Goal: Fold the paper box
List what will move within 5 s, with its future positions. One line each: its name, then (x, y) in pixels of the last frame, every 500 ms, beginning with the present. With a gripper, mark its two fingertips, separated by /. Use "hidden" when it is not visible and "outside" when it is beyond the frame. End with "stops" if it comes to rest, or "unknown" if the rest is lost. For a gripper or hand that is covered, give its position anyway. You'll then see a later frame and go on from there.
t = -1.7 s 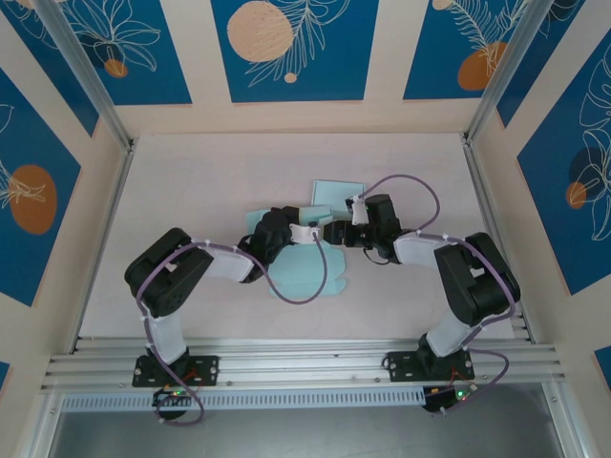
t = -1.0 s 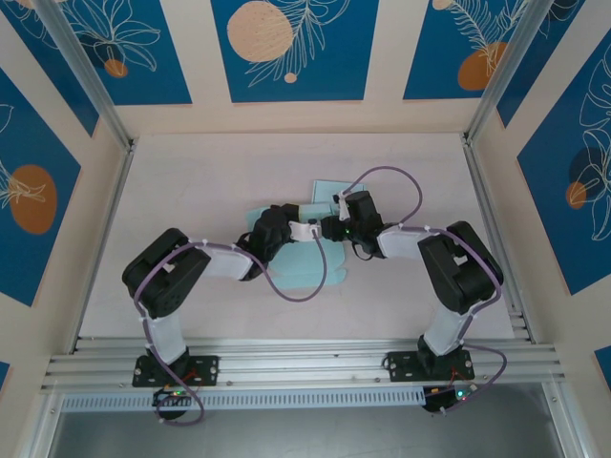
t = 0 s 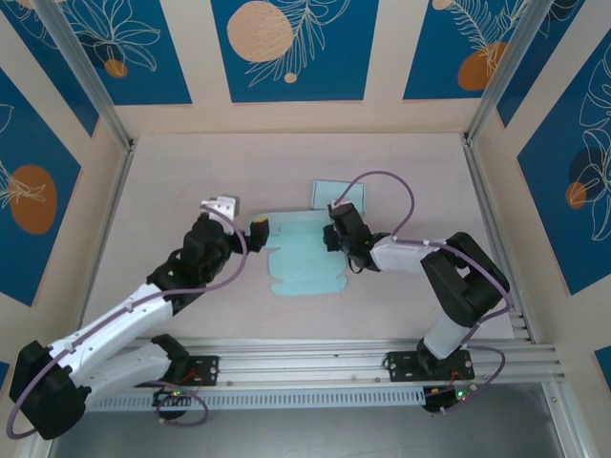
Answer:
light blue paper box: (304, 251) (298, 257) (295, 262) (293, 263) (294, 262) (291, 262) stops
robot's left gripper: (225, 211)/(261, 217) (237, 256)/(263, 251) (249, 258)/(273, 252) (262, 244)/(284, 241) (273, 245)/(294, 241) (251, 229)/(277, 231) (249, 221)/(280, 230) (253, 226)/(283, 232) (267, 230)/(294, 233) (239, 223)/(268, 224) (200, 224)/(226, 216)
robot's right gripper: (329, 230)/(334, 229) (326, 236)/(331, 235) (322, 240)/(327, 239) (319, 242)/(324, 241) stops

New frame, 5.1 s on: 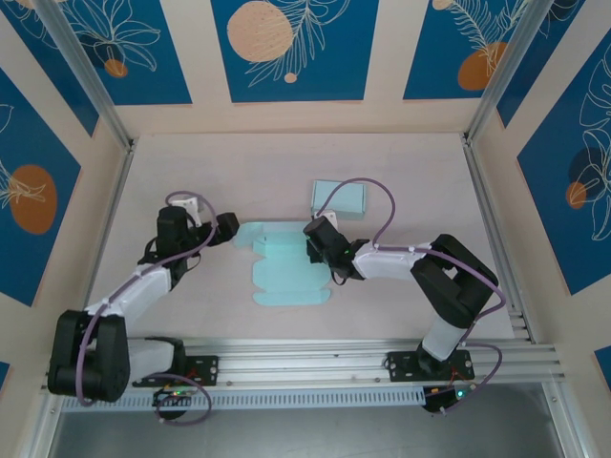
robot's left gripper: (208, 225)/(234, 218) (236, 234)/(256, 230) (249, 234)/(269, 234) (247, 235)/(263, 233) (245, 242)/(254, 240) (251, 243)/(259, 241) (261, 242)/(271, 242) (257, 240)/(270, 241) (243, 236)/(257, 239) (191, 238)/(204, 234) (209, 239)/(220, 236)

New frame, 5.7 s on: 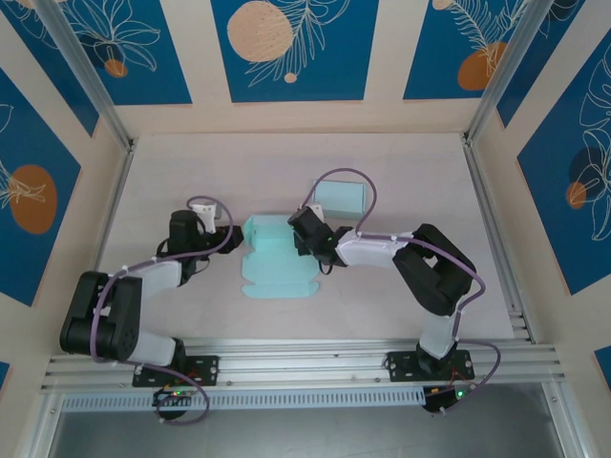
light blue paper box: (280, 256) (285, 260) (284, 259) (282, 256) (278, 252) (276, 250) (279, 251) (280, 253) (274, 247) (271, 246) (274, 264)
robot's left gripper: (234, 231)/(243, 230) (245, 241)/(255, 242) (245, 250)/(257, 251) (248, 240)/(262, 243) (250, 231)/(259, 234) (252, 225)/(254, 226) (252, 234)/(253, 234) (249, 235)/(249, 235) (244, 223)/(244, 223) (240, 216)/(241, 216) (238, 226)/(254, 225)
robot's right gripper: (305, 236)/(310, 235) (306, 236)/(310, 235) (306, 236)/(310, 235) (305, 236)/(310, 235) (303, 236)/(308, 235) (302, 235)/(307, 234) (304, 232)/(309, 231) (309, 228)/(311, 228) (302, 228)/(304, 228) (300, 223)/(302, 223) (300, 236)/(302, 236)

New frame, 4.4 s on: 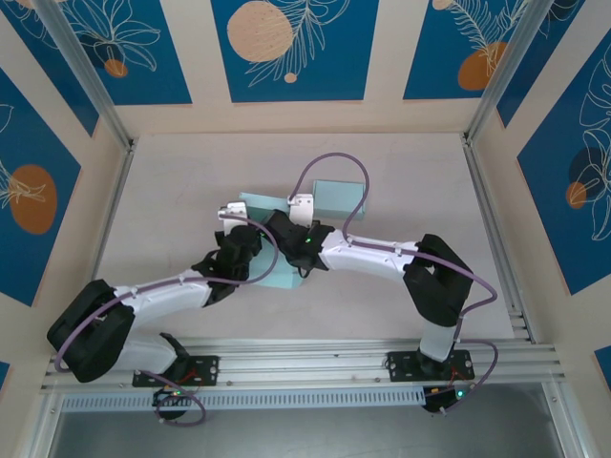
light blue paper box: (270, 242) (273, 261) (278, 269) (279, 271) (279, 271) (280, 272) (280, 272) (276, 273) (267, 266) (265, 248) (268, 247)
robot's left gripper: (239, 215)/(240, 215) (238, 224)/(251, 223) (233, 226)/(257, 227) (209, 250)/(239, 251) (223, 269)/(249, 264) (238, 260)/(258, 256) (242, 259)/(255, 257) (242, 259)/(249, 260) (236, 253)/(240, 253) (240, 243)/(242, 243) (241, 242)/(242, 242)
robot's right gripper: (300, 222)/(302, 222) (299, 234)/(301, 234) (301, 247)/(303, 247) (307, 256)/(309, 256) (305, 256)/(307, 256) (303, 256)/(305, 256) (302, 258)/(304, 257) (300, 260)/(302, 259) (293, 260)/(295, 260) (290, 250)/(302, 247) (293, 249)/(302, 246)

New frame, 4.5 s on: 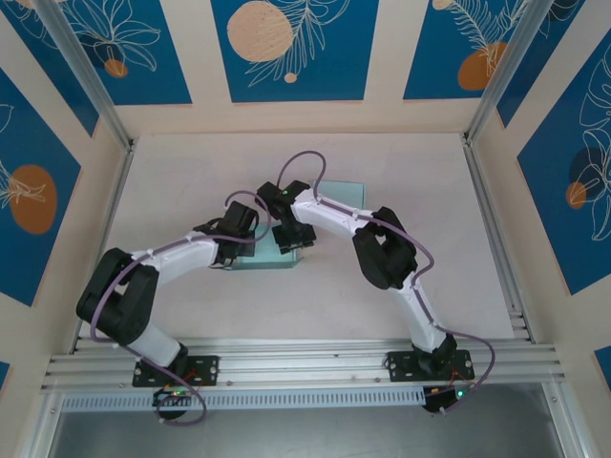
light blue paper box: (265, 248) (268, 247) (271, 246) (272, 245) (272, 245) (274, 250) (275, 262) stops
robot's left gripper: (240, 243)/(242, 243) (241, 242)/(242, 242) (244, 242)/(245, 243) (241, 247)/(247, 248) (245, 248)/(246, 248) (232, 250)/(248, 252) (213, 237)/(248, 235) (201, 247)/(231, 235) (210, 254)/(235, 243) (233, 253)/(252, 242) (235, 265)/(252, 252)
robot's right gripper: (290, 250)/(302, 246) (293, 249)/(302, 246) (300, 245)/(301, 244) (298, 245)/(300, 244) (298, 244)/(300, 244) (297, 245)/(299, 245) (298, 253)/(299, 252) (284, 249)/(295, 234) (262, 218)/(279, 201) (330, 227)/(355, 220) (315, 280)/(326, 282)

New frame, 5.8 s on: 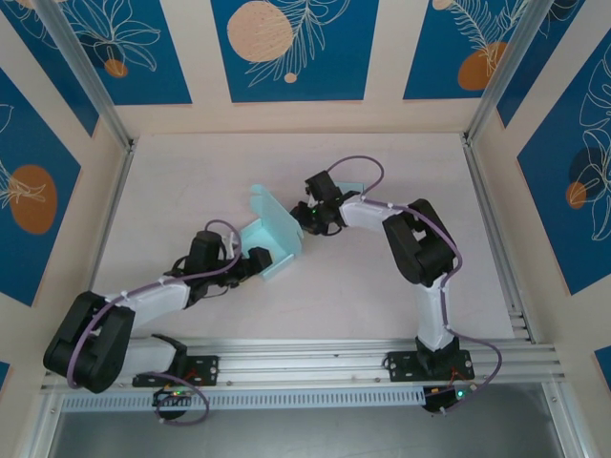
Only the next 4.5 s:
light blue paper box: (273, 236) (274, 234) (275, 232) (278, 232) (282, 232) (286, 232) (287, 232) (286, 230) (284, 228) (281, 226)
robot's left gripper: (255, 271)/(273, 260) (245, 240)/(267, 234) (235, 227)/(262, 233) (247, 241)/(271, 239) (251, 249)/(276, 248) (230, 218)/(255, 227) (236, 216)/(257, 224) (243, 219)/(253, 222) (253, 217)/(254, 217) (254, 217)/(255, 217)
robot's right gripper: (291, 224)/(299, 227) (327, 219)/(338, 222) (326, 242)/(347, 244) (329, 243)/(351, 244) (327, 235)/(348, 234) (330, 217)/(349, 212) (316, 216)/(335, 209) (311, 214)/(325, 209) (309, 216)/(313, 214) (306, 216)/(307, 215)

